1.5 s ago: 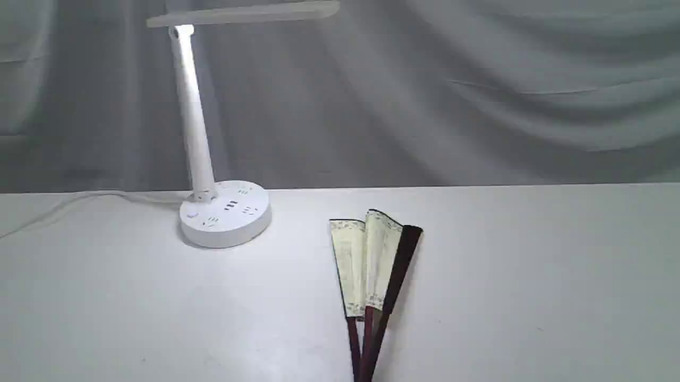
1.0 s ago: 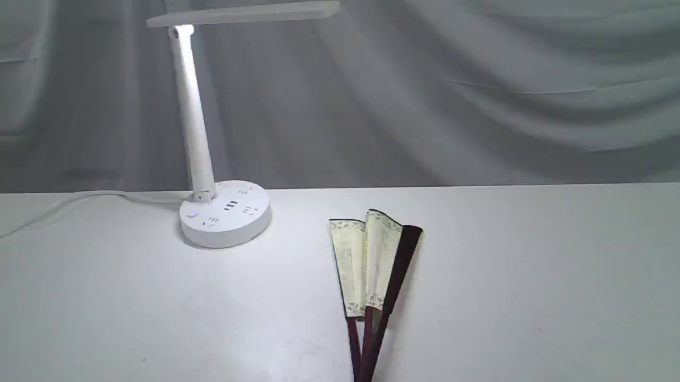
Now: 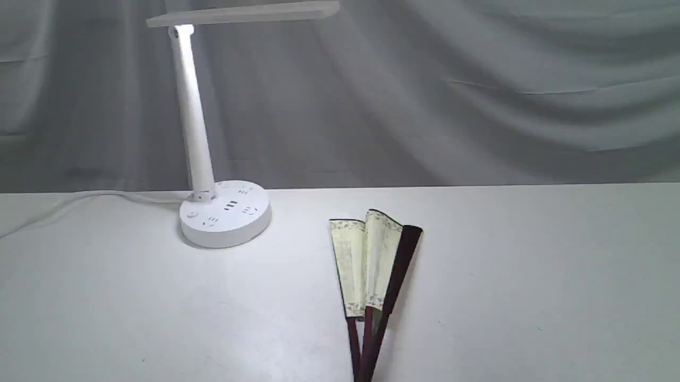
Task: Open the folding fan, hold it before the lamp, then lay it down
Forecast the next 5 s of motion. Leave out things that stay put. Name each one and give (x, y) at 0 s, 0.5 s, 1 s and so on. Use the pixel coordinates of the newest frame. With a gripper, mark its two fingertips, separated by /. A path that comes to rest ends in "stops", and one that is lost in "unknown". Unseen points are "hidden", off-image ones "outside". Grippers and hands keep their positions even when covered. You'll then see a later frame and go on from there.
robot's left gripper: outside outside outside outside outside (10, 231)/(10, 231) (23, 249)/(23, 249) (25, 255)/(25, 255) (61, 281)/(61, 281) (115, 296)/(115, 296) (116, 296)/(116, 296)
robot's right gripper: outside outside outside outside (657, 161)/(657, 161) (596, 199)/(618, 199) (561, 206)/(585, 205) (552, 209)/(576, 209) (470, 269)/(499, 266) (426, 302)/(465, 303) (384, 293)/(419, 305)

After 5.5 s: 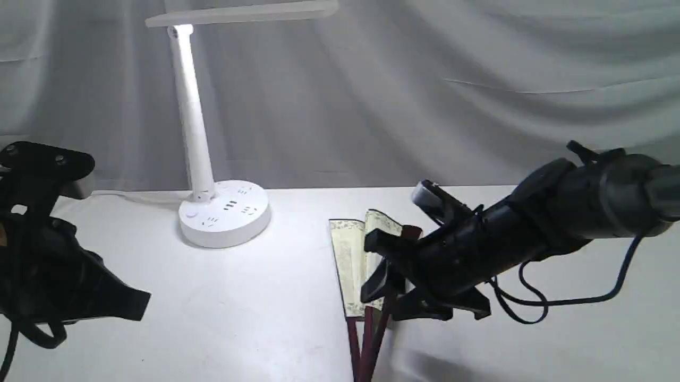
folding paper fan: (373, 282) (373, 282) (373, 282) (373, 282) (372, 282) (366, 281) (356, 280) (357, 255) (373, 248) (393, 255) (414, 262)
robot's right gripper: (357, 300)/(388, 316) (368, 291)/(389, 319) (379, 292)/(402, 318) (367, 297)/(390, 323) (365, 296)/(388, 322) (374, 304)/(383, 314) (362, 305)/(366, 310) (366, 275)/(368, 279) (380, 265)/(382, 269) (387, 278)/(389, 282) (441, 288)/(443, 293)

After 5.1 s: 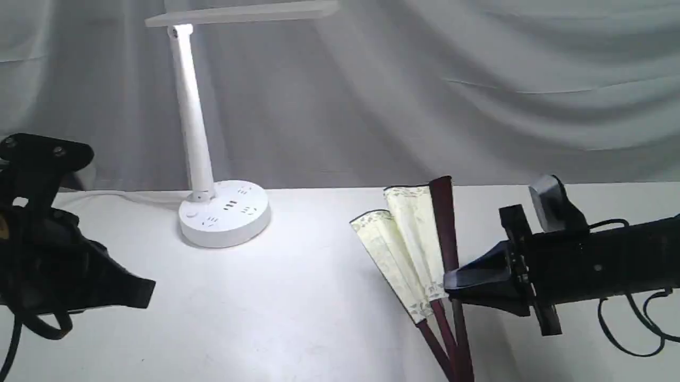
robot's left gripper: (122, 285)/(122, 285) (132, 249)/(132, 249) (138, 234)/(138, 234) (124, 247)/(124, 247) (179, 277)/(179, 277) (271, 288)/(281, 272) (310, 287)/(314, 264) (376, 291)/(378, 267) (393, 280)/(393, 256) (403, 276)/(402, 252) (403, 271)/(401, 247)

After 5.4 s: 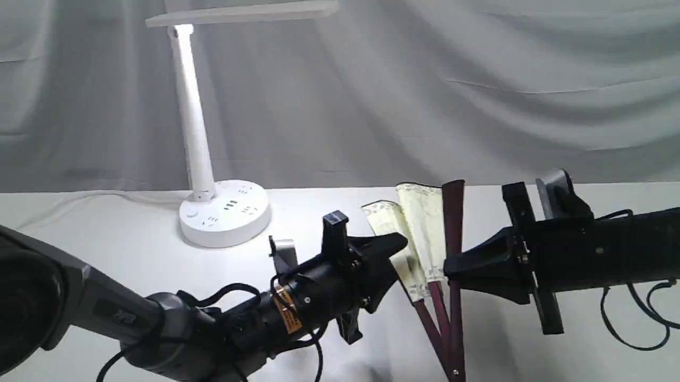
folding paper fan: (425, 259) (423, 259) (423, 254) (422, 251) (414, 255) (410, 254) (408, 244) (400, 235) (399, 207) (393, 177) (390, 167)
robot's left gripper: (407, 261)/(405, 237) (411, 264)/(411, 253) (412, 249)/(412, 248) (411, 248)/(411, 247) (393, 255)/(393, 253) (380, 264)/(379, 262) (366, 251)/(366, 249) (332, 244)/(331, 243) (315, 223)/(315, 222) (290, 203)/(289, 202) (281, 199)/(281, 198)
robot's right gripper: (443, 272)/(445, 278) (442, 270)/(444, 276) (442, 269)/(444, 274) (441, 268)/(443, 273) (441, 261)/(443, 266) (448, 258)/(450, 263) (458, 249)/(460, 255) (483, 235)/(484, 240) (511, 223)/(512, 229) (517, 190)/(517, 196) (520, 179)/(520, 184)

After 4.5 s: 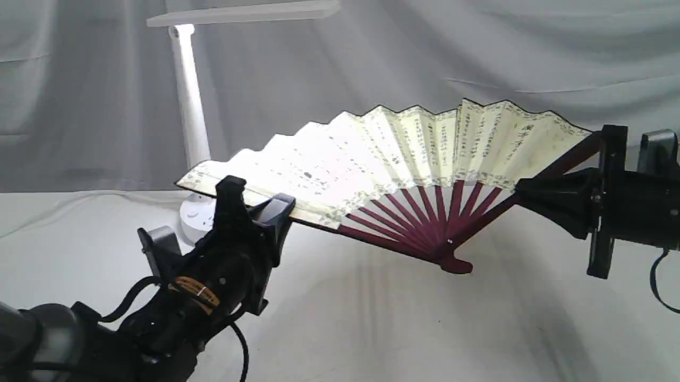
folding paper fan: (393, 177) (390, 167) (398, 158) (405, 156) (401, 154) (379, 149) (344, 131) (324, 112) (303, 97) (302, 93) (302, 74)
robot's left gripper: (290, 203)/(289, 202) (281, 199)/(281, 198) (281, 201)/(281, 199) (288, 193)/(288, 191) (285, 192)/(285, 190) (255, 190)/(255, 189) (209, 175)/(208, 173) (181, 158)/(180, 157) (159, 152)/(159, 150) (157, 148)/(156, 146) (156, 136)/(155, 134)
robot's right gripper: (517, 190)/(517, 196) (520, 179)/(520, 184) (539, 179)/(539, 184) (549, 179)/(548, 185) (547, 176)/(547, 182) (532, 173)/(531, 178) (498, 142)/(498, 149) (479, 126)/(479, 132) (452, 105)/(452, 111) (451, 104)/(452, 111) (456, 80)/(456, 87)

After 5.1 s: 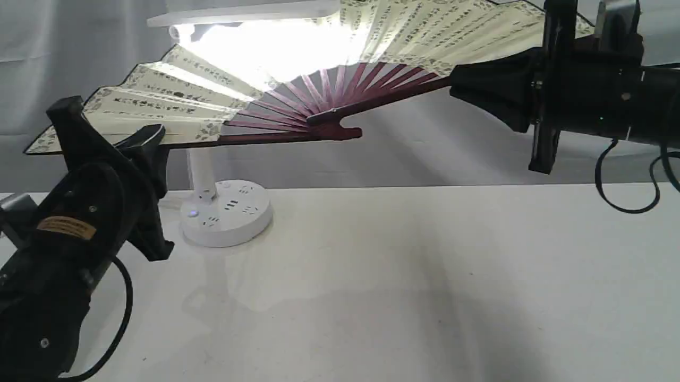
folding paper fan: (302, 70) (297, 68) (297, 68) (297, 67) (296, 67) (299, 73) (306, 88) (315, 118) (340, 164) (390, 192) (446, 201)
robot's left gripper: (155, 133)/(154, 131) (150, 125)/(149, 123) (150, 125)/(148, 123) (149, 126)/(148, 124) (149, 125)/(148, 123) (148, 124)/(147, 122) (153, 133)/(152, 131) (171, 179)/(170, 177) (193, 225)/(193, 223) (259, 251)/(259, 249) (302, 238)/(302, 228)
robot's right gripper: (457, 75)/(457, 82) (457, 72)/(457, 78) (457, 72)/(457, 78) (457, 72)/(457, 79) (457, 73)/(457, 79) (457, 73)/(457, 80) (457, 77)/(458, 84) (459, 121)/(460, 128) (462, 160)/(464, 165) (517, 205)/(519, 211) (569, 214)/(572, 220)

